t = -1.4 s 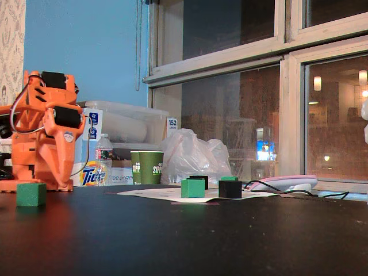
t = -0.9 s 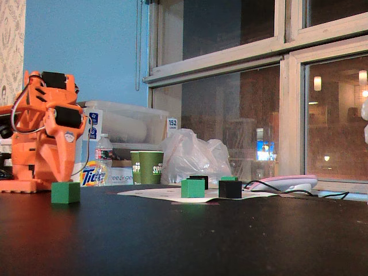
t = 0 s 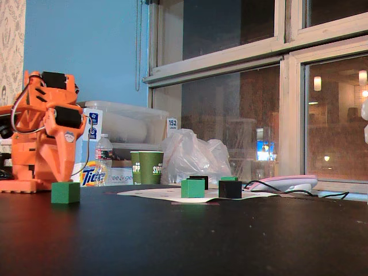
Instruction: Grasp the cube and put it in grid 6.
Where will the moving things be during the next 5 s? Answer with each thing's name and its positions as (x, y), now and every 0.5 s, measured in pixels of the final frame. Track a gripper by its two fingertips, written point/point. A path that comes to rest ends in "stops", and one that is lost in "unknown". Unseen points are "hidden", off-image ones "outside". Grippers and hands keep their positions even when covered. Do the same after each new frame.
orange robot gripper: (62, 185)/(64, 186) (67, 182)/(70, 183) (77, 114)/(81, 116) (66, 110)/(69, 110) (54, 105)/(57, 105) (49, 116)/(58, 117) (48, 127)/(66, 129) (47, 138)/(75, 141) (45, 152)/(80, 155) (40, 171)/(77, 174) (40, 177)/(77, 180)

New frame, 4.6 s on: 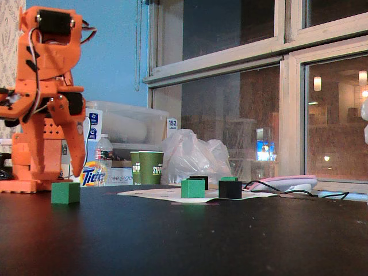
green cube: (66, 193) (66, 193) (66, 193) (56, 193) (72, 165) (131, 119) (167, 131) (161, 147) (148, 159) (150, 164) (157, 168)
orange robot gripper: (39, 174)/(77, 178) (40, 177)/(77, 180) (42, 179)/(84, 180) (42, 194)/(70, 197) (61, 172)/(84, 175) (121, 127)/(143, 125) (158, 139)/(178, 137) (152, 154)/(172, 153) (137, 166)/(158, 167) (140, 172)/(160, 172) (147, 176)/(168, 175)

